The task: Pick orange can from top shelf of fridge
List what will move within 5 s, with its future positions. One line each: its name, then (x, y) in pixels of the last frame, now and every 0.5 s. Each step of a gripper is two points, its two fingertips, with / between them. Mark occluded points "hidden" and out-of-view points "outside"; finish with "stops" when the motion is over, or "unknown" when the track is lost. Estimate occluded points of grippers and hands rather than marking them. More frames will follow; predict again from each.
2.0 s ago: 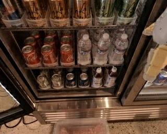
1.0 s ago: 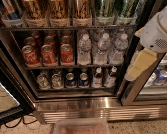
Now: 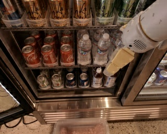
robot gripper: (106, 74)/(121, 29) (92, 72)/(115, 29) (76, 68)/(107, 29) (69, 60)/(105, 26) (66, 56)/(103, 24) (65, 47)/(103, 17) (65, 35)/(101, 9) (62, 35)/(102, 7) (59, 34)/(100, 7) (52, 34)/(99, 6) (53, 32)/(97, 6)

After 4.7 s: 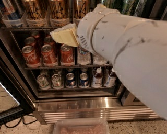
robot gripper: (51, 33)/(98, 5) (53, 31)/(96, 7) (58, 30)/(94, 9) (63, 28)/(93, 12) (65, 26)/(92, 11) (64, 23)/(93, 8) (63, 21)/(93, 5) (65, 20)/(93, 4) (65, 19)/(92, 6) (64, 18)/(91, 5) (62, 17)/(90, 4)

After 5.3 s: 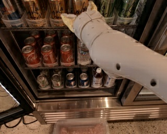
orange LaCroix can: (81, 11) (82, 11) (82, 11) (82, 11) (82, 11) (83, 11) (83, 11) (82, 11) (82, 11) (81, 8) (79, 2)
robot gripper: (62, 15)/(90, 2) (63, 12)/(92, 0) (65, 11)/(93, 0) (67, 10)/(95, 0) (69, 10)/(96, 0) (70, 10)/(95, 0) (71, 9)/(93, 0) (71, 9)/(92, 0) (70, 9)/(92, 0) (69, 6)/(90, 0) (65, 0)/(87, 0)

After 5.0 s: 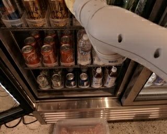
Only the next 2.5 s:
orange LaCroix can: (79, 2) hidden (80, 4) (84, 10) (84, 14) (91, 25)
robot gripper: (65, 0)/(87, 0) (65, 0)/(87, 0) (67, 0)/(88, 0) (71, 7)/(91, 0) (70, 12)/(91, 1) (78, 25)/(97, 14)

